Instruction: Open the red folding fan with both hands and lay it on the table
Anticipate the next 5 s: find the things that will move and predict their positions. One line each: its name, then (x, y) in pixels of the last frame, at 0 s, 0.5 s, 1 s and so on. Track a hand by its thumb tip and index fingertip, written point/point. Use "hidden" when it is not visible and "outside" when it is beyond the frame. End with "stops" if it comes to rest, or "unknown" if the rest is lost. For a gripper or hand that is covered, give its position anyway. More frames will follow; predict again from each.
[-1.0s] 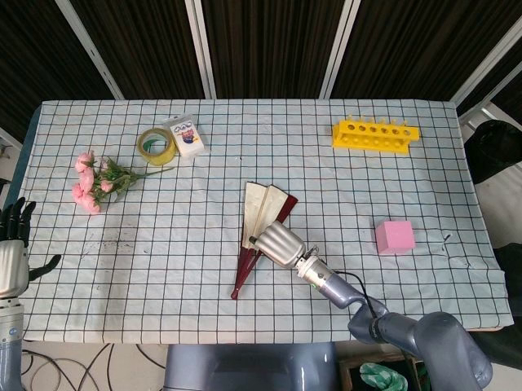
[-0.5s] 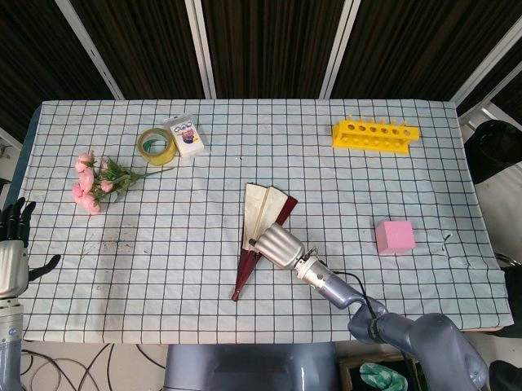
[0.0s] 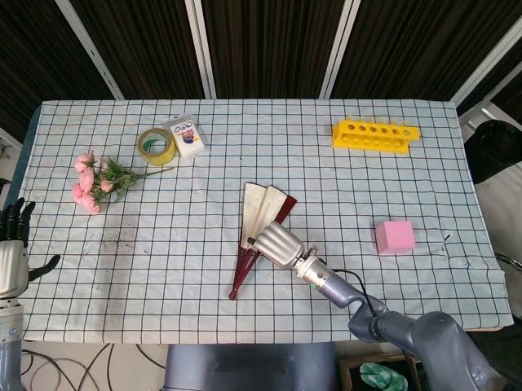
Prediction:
red folding fan with cream paper: (259, 228) (250, 225) (234, 223) (231, 222) (232, 220) (233, 217) (232, 217) (232, 218) (231, 214) (238, 203) (254, 187)
left robot hand: (59, 257)/(33, 203) (64, 255)/(42, 200) (92, 237)/(78, 183) (137, 225)/(136, 181) (174, 226)/(181, 198) (192, 233)/(199, 209) (206, 234)/(213, 210) (213, 233)/(220, 217) (207, 221)/(212, 207) (201, 208)/(204, 196) (197, 204)/(200, 194)
right robot hand: (259, 249)/(249, 240) (254, 244)/(243, 234) (247, 236)/(236, 225) (244, 231)/(232, 219) (242, 228)/(229, 216) (243, 225)/(230, 213) (242, 224)/(229, 213) (243, 221)/(230, 210) (248, 215)/(236, 205) (267, 200)/(255, 189) (300, 180)/(288, 169)

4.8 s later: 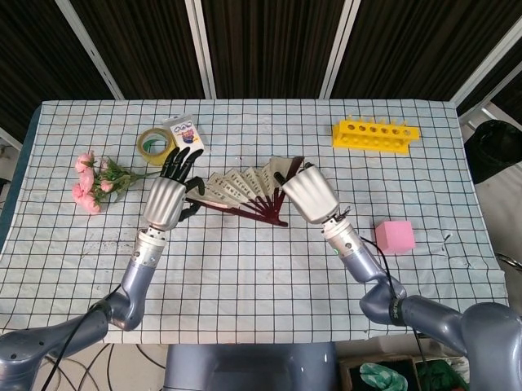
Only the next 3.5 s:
red folding fan with cream paper: (248, 192) (263, 179) (270, 176) (278, 179) (267, 191) (256, 202) stops
left robot hand: (199, 204)/(201, 194) (195, 203)/(197, 193) (188, 206)/(191, 195) (194, 212)/(194, 203) (193, 226)/(195, 214) (189, 240)/(197, 218) (175, 251)/(188, 211) (162, 257)/(177, 206)
right robot hand: (287, 186)/(276, 174) (319, 171)/(306, 161) (329, 171)/(316, 162) (341, 181)/(329, 170) (350, 193)/(336, 172) (357, 206)/(342, 181) (361, 217)/(346, 195) (363, 224)/(347, 202)

